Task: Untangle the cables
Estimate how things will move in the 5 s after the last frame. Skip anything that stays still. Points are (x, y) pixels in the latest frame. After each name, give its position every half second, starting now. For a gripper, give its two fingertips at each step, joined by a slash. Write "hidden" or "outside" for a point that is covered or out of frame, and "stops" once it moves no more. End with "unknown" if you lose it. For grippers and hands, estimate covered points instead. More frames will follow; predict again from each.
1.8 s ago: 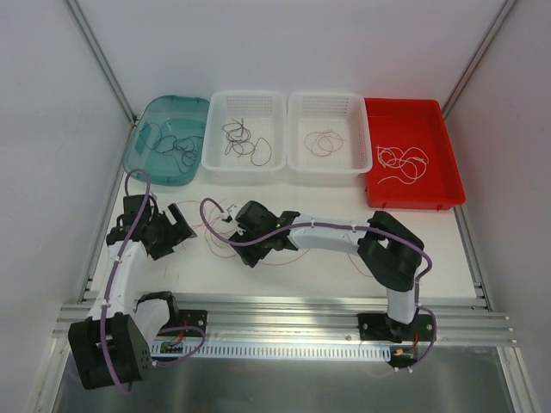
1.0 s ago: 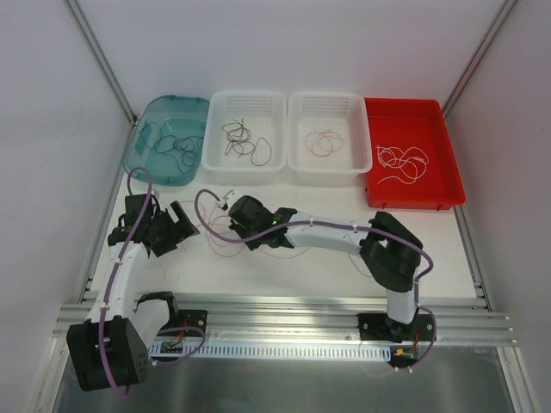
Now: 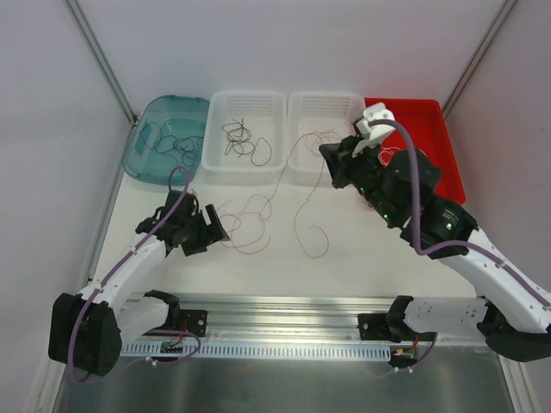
long red cable: (294, 187) (320, 194) (346, 202) (374, 214) (404, 227) (382, 242) (372, 261) (370, 266) (368, 266) (351, 238) (345, 169)
short red cable: (241, 225) (245, 226) (248, 228) (229, 228) (196, 226) (199, 220) (203, 219) stops
robot's left gripper: (207, 248)/(228, 237) (218, 242)/(238, 235) (223, 234)/(229, 232) (193, 229)/(194, 229) (153, 231)/(154, 231) (189, 232)/(191, 231) (213, 244)/(220, 242) (194, 229)/(215, 227) (170, 224)/(194, 220) (165, 223)/(189, 218) (165, 223)/(189, 218)
robot's right gripper: (322, 145)/(322, 145) (369, 136)/(369, 136) (411, 144)/(411, 144) (460, 163)/(460, 163) (458, 176)/(458, 176) (369, 205)/(369, 205) (372, 252)/(382, 255) (361, 251)/(386, 261) (371, 253)/(371, 253) (358, 211)/(358, 211) (365, 113)/(365, 113)

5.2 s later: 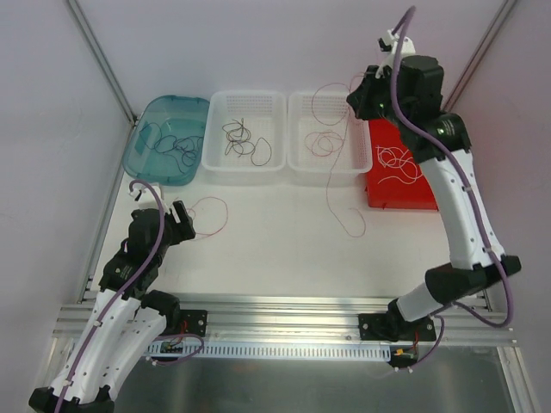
long red cable: (343, 139) (324, 171) (324, 173) (324, 173) (324, 173) (324, 173) (324, 173) (327, 176) (323, 155) (325, 149) (325, 150)
robot's right gripper: (351, 98)/(351, 98) (328, 120)/(347, 121) (329, 187)/(346, 180) (325, 219)/(336, 213) (324, 229)/(333, 223) (326, 225)/(334, 218) (325, 227)/(332, 221) (328, 228)/(328, 228) (323, 172)/(323, 172) (333, 125)/(333, 125) (327, 156)/(353, 142)

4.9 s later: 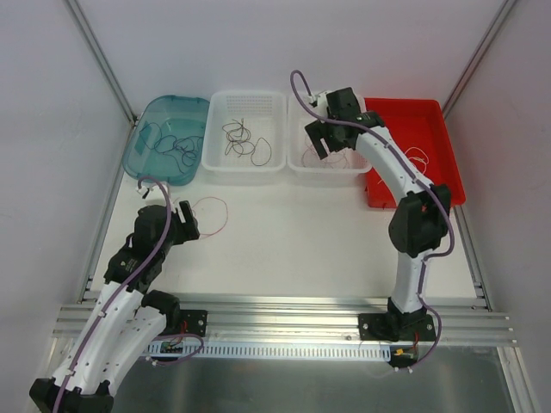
short red cable: (204, 219) (204, 219) (202, 219) (204, 219) (212, 217) (237, 223) (273, 238) (301, 250) (313, 253) (337, 219) (339, 149)
robot's left gripper: (171, 224)/(195, 220) (174, 235)/(202, 225) (169, 226)/(195, 213) (174, 229)/(197, 217) (188, 222)/(189, 222) (228, 226)/(229, 226) (265, 234)/(266, 234) (291, 235)/(292, 236) (301, 242)/(302, 242) (275, 222)/(302, 236) (197, 217)/(229, 218)
robot's right gripper: (323, 152)/(345, 140) (347, 177)/(378, 164) (358, 220)/(388, 206) (359, 235)/(388, 220) (353, 242)/(379, 226) (327, 248)/(349, 236) (310, 229)/(331, 231) (294, 224)/(313, 235) (303, 229)/(304, 229) (328, 195)/(328, 195) (336, 127)/(336, 127)

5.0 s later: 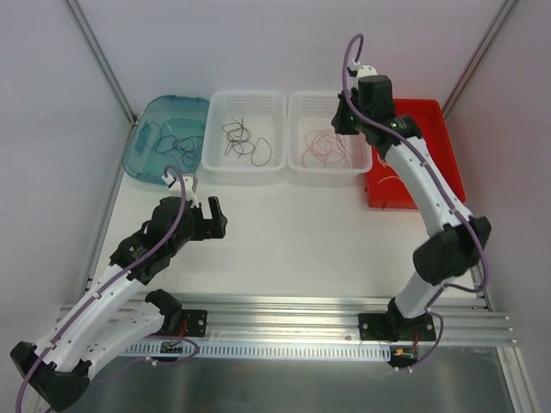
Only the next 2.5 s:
short red cable: (339, 145) (331, 143) (323, 141) stops
robot's left gripper: (194, 219)/(226, 219) (182, 227)/(214, 227) (174, 224)/(207, 222) (157, 228)/(188, 225) (146, 241)/(176, 236) (153, 246)/(182, 239)
robot's right gripper: (334, 122)/(334, 122) (312, 124)/(337, 125) (363, 127)/(397, 127) (420, 210)/(461, 213) (432, 249)/(472, 254) (426, 251)/(465, 256)

